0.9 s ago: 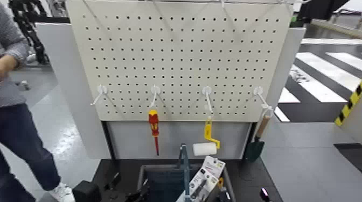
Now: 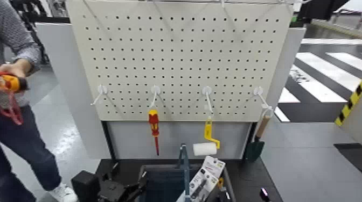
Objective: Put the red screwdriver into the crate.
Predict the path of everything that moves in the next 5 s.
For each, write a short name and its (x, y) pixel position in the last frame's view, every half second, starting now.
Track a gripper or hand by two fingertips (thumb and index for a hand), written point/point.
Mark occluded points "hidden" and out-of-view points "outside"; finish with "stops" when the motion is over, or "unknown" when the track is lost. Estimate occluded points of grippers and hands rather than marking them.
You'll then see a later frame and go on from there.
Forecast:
red and yellow screwdriver: (154, 128) (154, 128) (154, 128) (154, 128) (155, 128) (155, 128) (153, 129) (153, 126) (152, 128) (153, 144) (154, 159)
person's hand: (3, 73)/(18, 86) (0, 72)/(11, 86) (0, 72)/(10, 86) (1, 94)/(6, 105) outside (0, 107)/(4, 115) (0, 104)/(7, 113) (0, 104)/(7, 113) (0, 103)/(9, 113) (0, 103)/(11, 114) (1, 102)/(14, 115)
robot's left gripper: (119, 168)/(146, 176) (130, 146)/(153, 159) (139, 134)/(160, 148) (144, 124)/(164, 138) (150, 117)/(165, 128) (161, 119)/(165, 122) (161, 121)/(164, 122) (160, 118)/(163, 120) (160, 119)/(163, 120) (155, 129)/(157, 131) (156, 147)/(158, 148)

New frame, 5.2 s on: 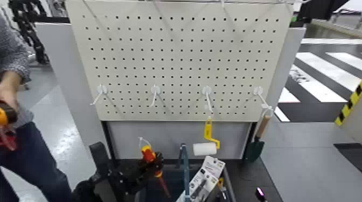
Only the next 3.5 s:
red and yellow screwdriver: (154, 166) (162, 179) (163, 184) (169, 191) (175, 198) stops
person's hand: (1, 102)/(15, 115) (2, 101)/(16, 115) (2, 100)/(18, 113) (2, 98)/(18, 110) (1, 95)/(18, 108) outside outside outside
robot's left gripper: (161, 156)/(163, 156) (170, 171)/(172, 172) (168, 177)/(174, 178) (159, 176)/(173, 179) (152, 159)/(168, 166) (124, 150)/(150, 157) (99, 171)/(132, 173) (93, 183)/(129, 183)

